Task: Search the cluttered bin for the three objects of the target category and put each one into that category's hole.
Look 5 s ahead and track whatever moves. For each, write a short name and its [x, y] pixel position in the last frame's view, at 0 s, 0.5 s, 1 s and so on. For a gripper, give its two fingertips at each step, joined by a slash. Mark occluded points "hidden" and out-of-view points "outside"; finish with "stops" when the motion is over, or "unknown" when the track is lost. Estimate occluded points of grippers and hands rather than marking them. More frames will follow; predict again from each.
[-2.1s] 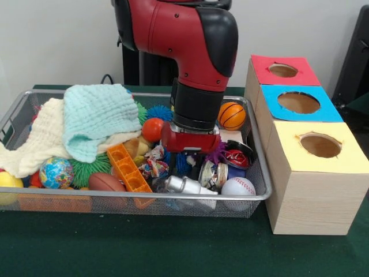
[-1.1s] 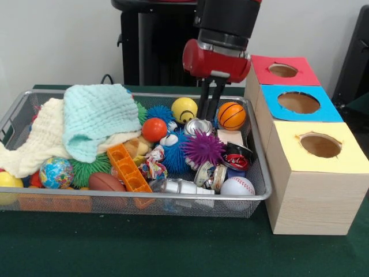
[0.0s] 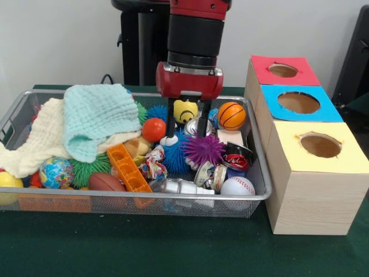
blue spiky toy with eyes: [176, 151] [176, 151] [176, 151] [176, 151] [176, 151] [176, 151] [175, 152] [173, 153] [171, 155] stops
multicolored rope toy: [153, 163] [153, 163] [153, 163] [153, 163] [153, 163] [153, 163] [153, 164] [153, 165] [153, 166] [152, 170] [149, 170]
gripper: [193, 137]/[171, 136] [206, 149]/[182, 148] [209, 160]/[186, 158] [218, 154]/[196, 152] [198, 153]/[174, 150] [184, 168]/[159, 164] [176, 172]/[152, 170] [178, 157]/[157, 156] [172, 161]/[153, 162] [168, 169]/[148, 169] [167, 174]/[147, 175]

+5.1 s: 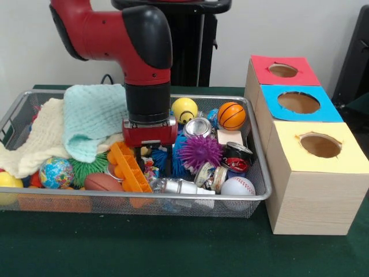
purple spiky toy: [199, 152] [199, 152] [203, 150] [206, 148] [206, 148] [211, 142] [211, 140] [208, 142] [208, 146] [209, 149] [209, 150]
blue spiky toy with eyes: [170, 156] [170, 156] [174, 158] [178, 160] [178, 159] [178, 156] [178, 153] stops
crushed gold can: [211, 177] [212, 177] [214, 169] [217, 163] [217, 163] [216, 165] [214, 166] [214, 165] [214, 163] [214, 163] [212, 164]
silver toy figure: [187, 191] [187, 191] [194, 189] [199, 187] [199, 187] [198, 190] stops
white baseball: [238, 193] [238, 193] [241, 189] [244, 186] [244, 186] [244, 187] stops
multicolored rope toy: [148, 170] [148, 171] [164, 177] [176, 181] [176, 180] [182, 176] [181, 174] [179, 173] stops
crushed black and red cola can: [237, 157] [237, 157] [239, 154] [240, 152] [240, 152] [240, 149] [240, 149] [240, 150] [240, 152] stops
gripper: [165, 175]/[145, 177] [165, 175]/[145, 178] [190, 181]/[169, 184] [199, 185]/[179, 188] [199, 184]/[179, 187] [205, 171]/[185, 175] [210, 159]/[190, 164] [217, 151]/[196, 156] [224, 146]/[202, 151] [240, 138]/[218, 142] [232, 136]/[208, 139]

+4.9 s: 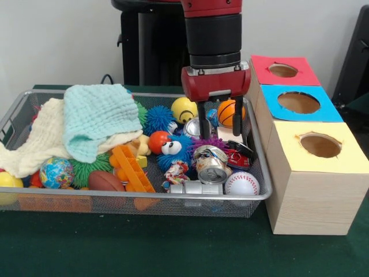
purple spiky toy: [209, 150] [209, 150] [209, 150] [209, 149] [208, 149] [209, 150] [210, 150] [210, 150] [212, 147] [213, 139] [215, 128]
crushed gold can: [212, 164] [212, 164] [212, 164] [211, 164] [211, 164] [205, 167] [201, 168] [198, 166] [195, 163] [193, 155] [192, 137]
silver toy figure: [196, 191] [196, 191] [196, 191] [196, 191] [196, 191] [190, 191] [187, 192] stops
white baseball: [242, 189] [242, 189] [242, 189] [242, 189] [242, 189] [236, 190] [233, 191] [233, 190] [234, 190] [237, 191] [235, 192]
multicolored rope toy: [176, 175] [176, 175] [176, 175] [176, 175] [176, 175] [173, 174] [171, 174] [170, 174] [168, 175] [168, 174] [166, 171]
gripper: [232, 136]/[209, 140] [229, 136]/[205, 140] [236, 143]/[211, 147] [250, 164]/[225, 168] [258, 176]/[235, 180] [246, 187]/[222, 190] [226, 191]/[202, 193] [198, 188]/[175, 188] [191, 185]/[168, 185] [192, 185]/[171, 185] [198, 163]/[178, 163]

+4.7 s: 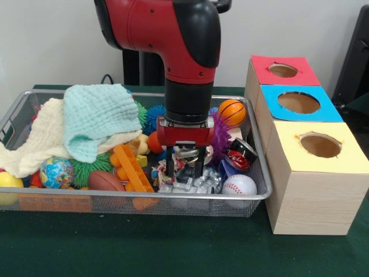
purple spiky toy: [214, 134] [215, 123] [213, 121] [208, 126] [208, 131] [206, 136] [206, 141] [208, 141] [208, 137] [205, 144] [203, 153]
blue spiky toy with eyes: [177, 147] [182, 150] [181, 152] [181, 152] [182, 153] [182, 153] [181, 154] [180, 154] [180, 154] [179, 154] [177, 156]
crushed gold can: [193, 151] [191, 128] [186, 125] [180, 123] stops
white baseball: [239, 191] [232, 193] stops
gripper: [192, 179]/[171, 179] [198, 153]/[178, 154] [191, 141]/[172, 142] [169, 163]/[148, 163] [187, 155]/[166, 155] [213, 147]/[193, 149] [218, 161]/[198, 162] [220, 160]/[200, 161] [219, 155]/[200, 154] [214, 158]/[195, 156] [211, 177]/[192, 177]

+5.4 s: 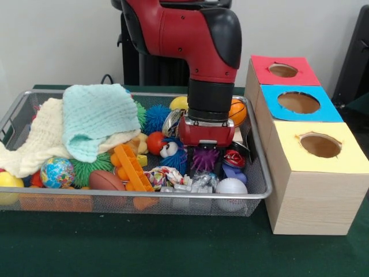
purple spiky toy: [204, 155] [205, 152] [206, 148] [206, 144] [206, 144] [208, 146] [210, 148] [209, 147] [209, 146] [209, 148] [207, 150]
gripper: [212, 179]/[193, 179] [213, 178]/[194, 177] [234, 169]/[216, 167] [243, 167]/[225, 164] [241, 163]/[223, 159] [235, 161]/[216, 160] [229, 173]/[209, 173] [232, 175]/[212, 176] [234, 167]/[215, 168] [231, 166]/[210, 168] [213, 183]/[192, 184]

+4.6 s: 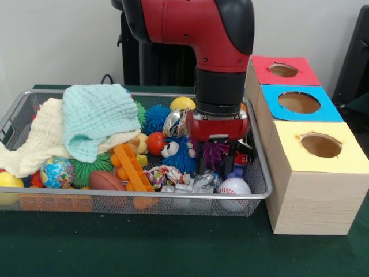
gripper: [224, 174]/[203, 176] [210, 184]/[189, 186] [209, 185]/[189, 188] [212, 183]/[193, 186] [211, 186]/[191, 189] [211, 187]/[191, 191] [207, 189]/[191, 192] [202, 190]/[194, 192] [202, 189]/[194, 191] [199, 183]/[199, 183] [201, 172]/[201, 172]

